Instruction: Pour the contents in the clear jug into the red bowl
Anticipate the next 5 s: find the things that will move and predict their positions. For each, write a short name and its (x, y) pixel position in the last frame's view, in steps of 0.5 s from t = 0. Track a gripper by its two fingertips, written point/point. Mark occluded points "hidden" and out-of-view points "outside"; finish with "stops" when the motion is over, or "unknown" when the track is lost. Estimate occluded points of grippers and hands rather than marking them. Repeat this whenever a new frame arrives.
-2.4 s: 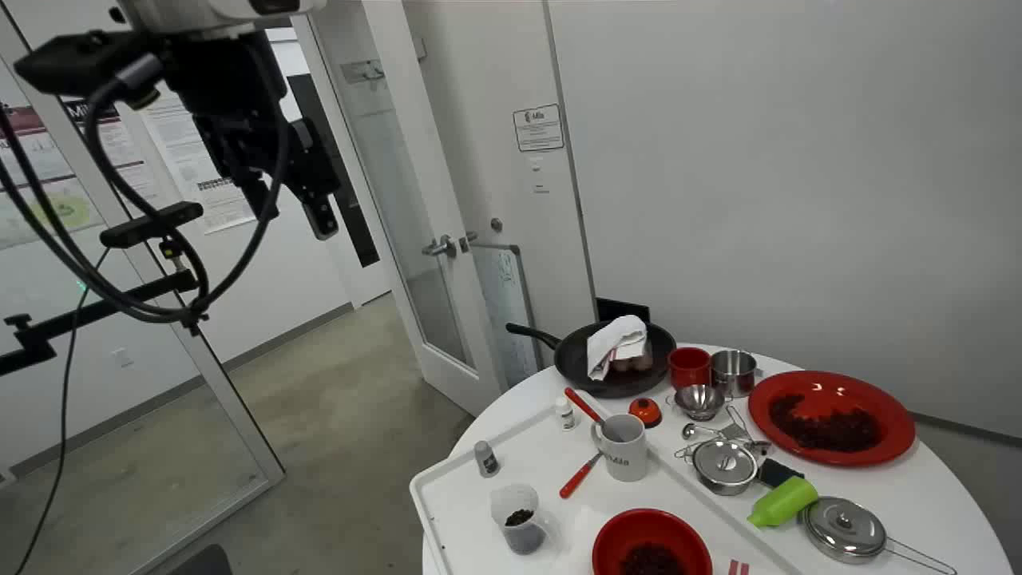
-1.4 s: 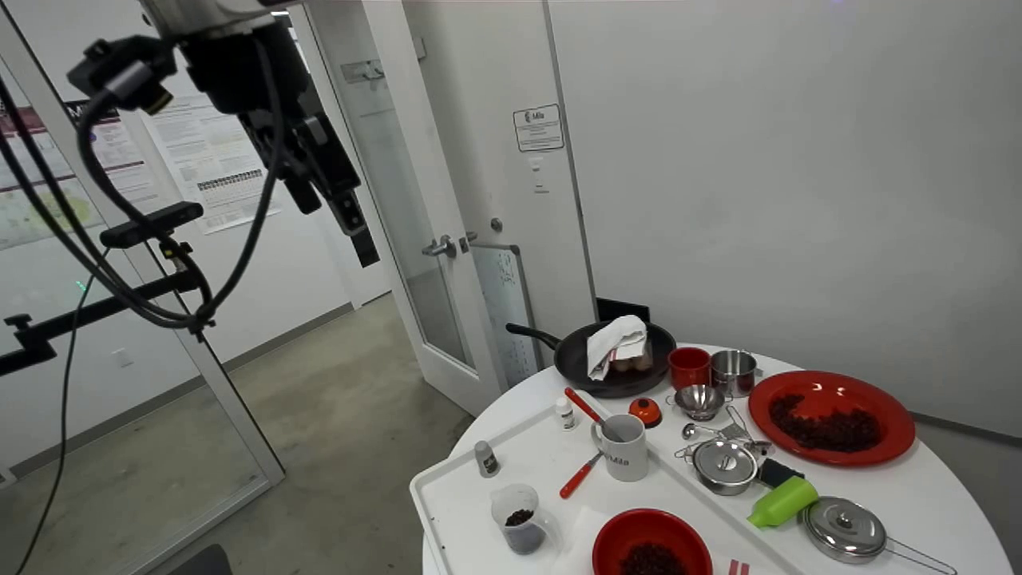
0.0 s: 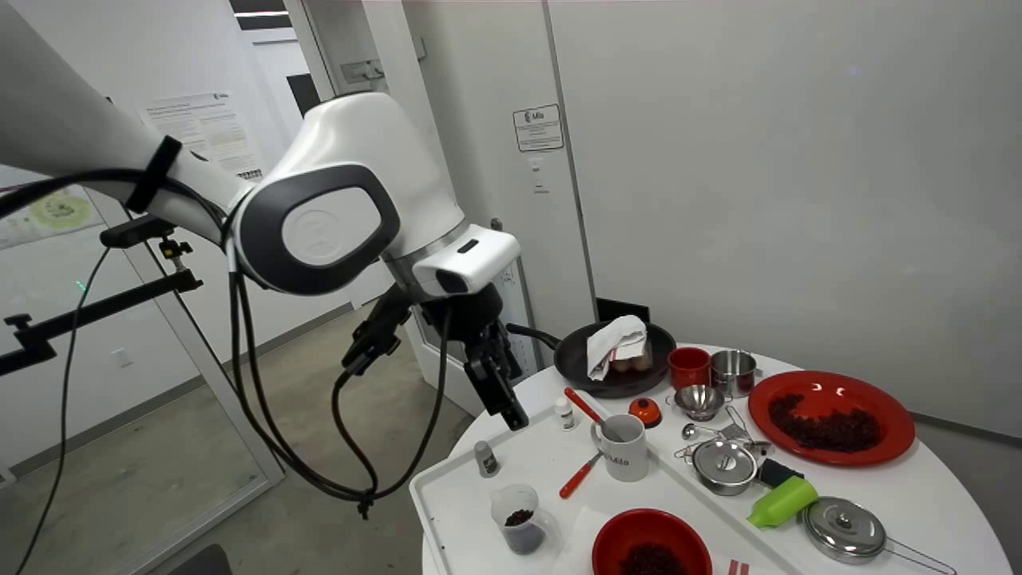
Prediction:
gripper: (524, 423)/(519, 378) (526, 445)/(526, 394) (532, 500)/(545, 444) (523, 531)/(537, 482) (541, 567)/(554, 520) (559, 563)/(573, 520) (558, 552)/(575, 512) (551, 546)/(565, 506) (543, 530)/(550, 490) (542, 531)/(550, 490) (532, 538)/(548, 499)

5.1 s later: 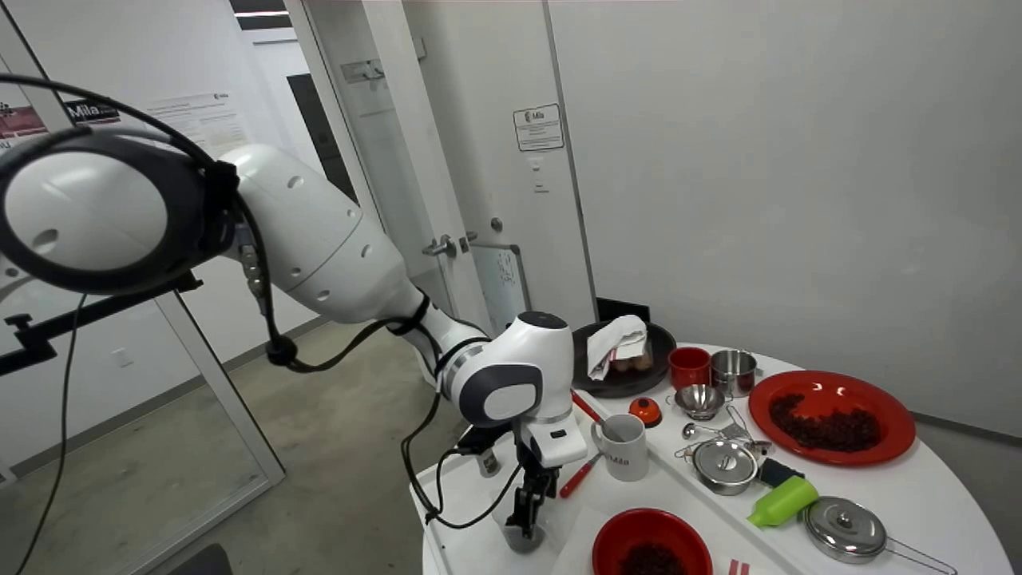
clear plastic jug: (519, 519) (519, 519) (517, 516) (509, 509) (513, 506) (548, 508) (583, 509) (616, 515) (640, 526) (659, 530) (670, 535)
gripper: (531, 538)/(550, 499) (536, 537)/(555, 507) (543, 530)/(550, 519) (535, 521)/(539, 509) (540, 520)/(542, 508) (570, 512)/(570, 500) (628, 511)/(627, 498) (657, 516)/(657, 503) (677, 521)/(679, 510) (691, 513)/(695, 502) (697, 521)/(706, 510)

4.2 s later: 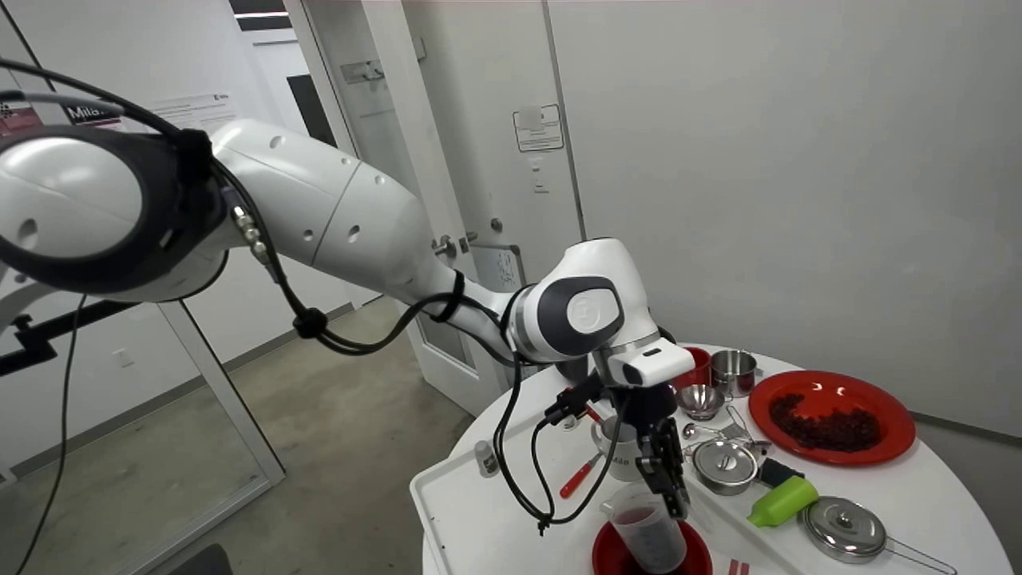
clear plastic jug: (648, 529) (666, 532) (671, 538) (675, 544) (671, 543) (666, 541) (678, 540) (690, 538) (696, 529) (702, 521) (707, 514)
gripper: (682, 517)/(684, 506) (694, 513)/(700, 502) (695, 527)/(705, 517) (682, 518)/(696, 509) (667, 508)/(683, 500) (660, 508)/(676, 500) (672, 511)/(687, 503) (678, 500)/(692, 492) (682, 488)/(697, 479) (683, 477)/(698, 469) (683, 469)/(699, 460)

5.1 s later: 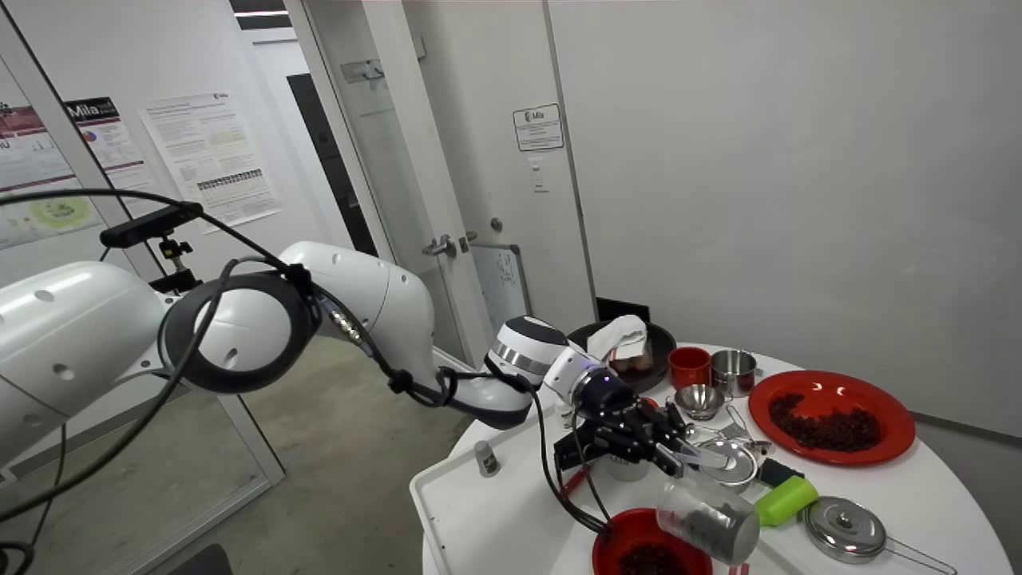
clear plastic jug: (707, 513) (709, 508) (708, 508) (708, 508) (706, 511) (690, 543) (669, 561) (662, 541) (654, 508) (631, 473) (599, 462)
gripper: (683, 467)/(699, 459) (683, 461)/(698, 453) (683, 458)/(699, 450) (682, 454)/(698, 446) (688, 467)/(702, 460) (686, 501)/(697, 496) (676, 531)/(685, 526) (673, 525)/(681, 521) (677, 476)/(684, 472) (663, 448)/(665, 443) (641, 443)/(638, 437)

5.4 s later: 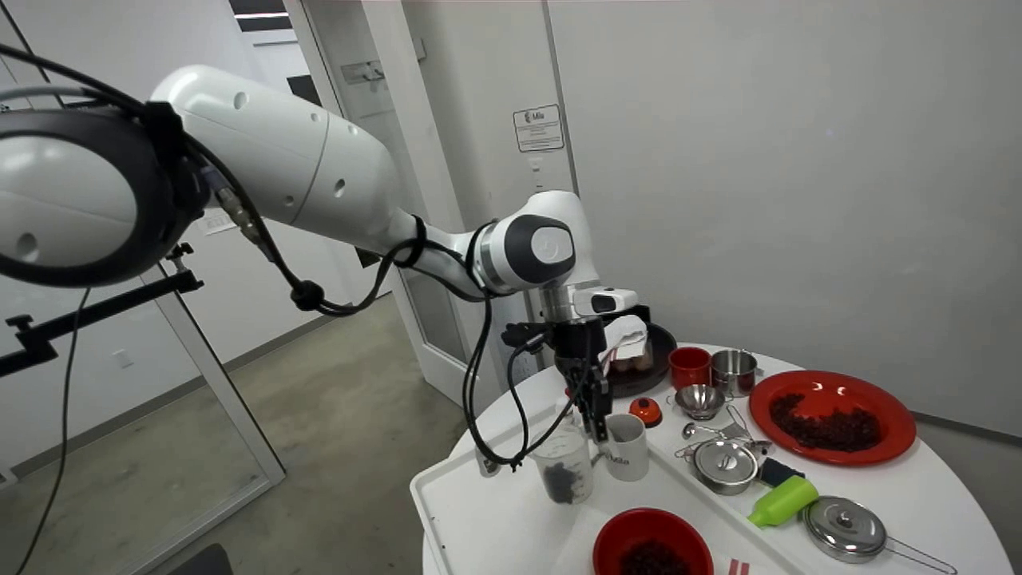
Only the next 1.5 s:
clear plastic jug: (562, 463) (517, 475) (513, 502) (511, 530)
gripper: (603, 444)/(596, 439) (553, 452)/(544, 449) (546, 482)/(538, 478) (545, 513)/(537, 507)

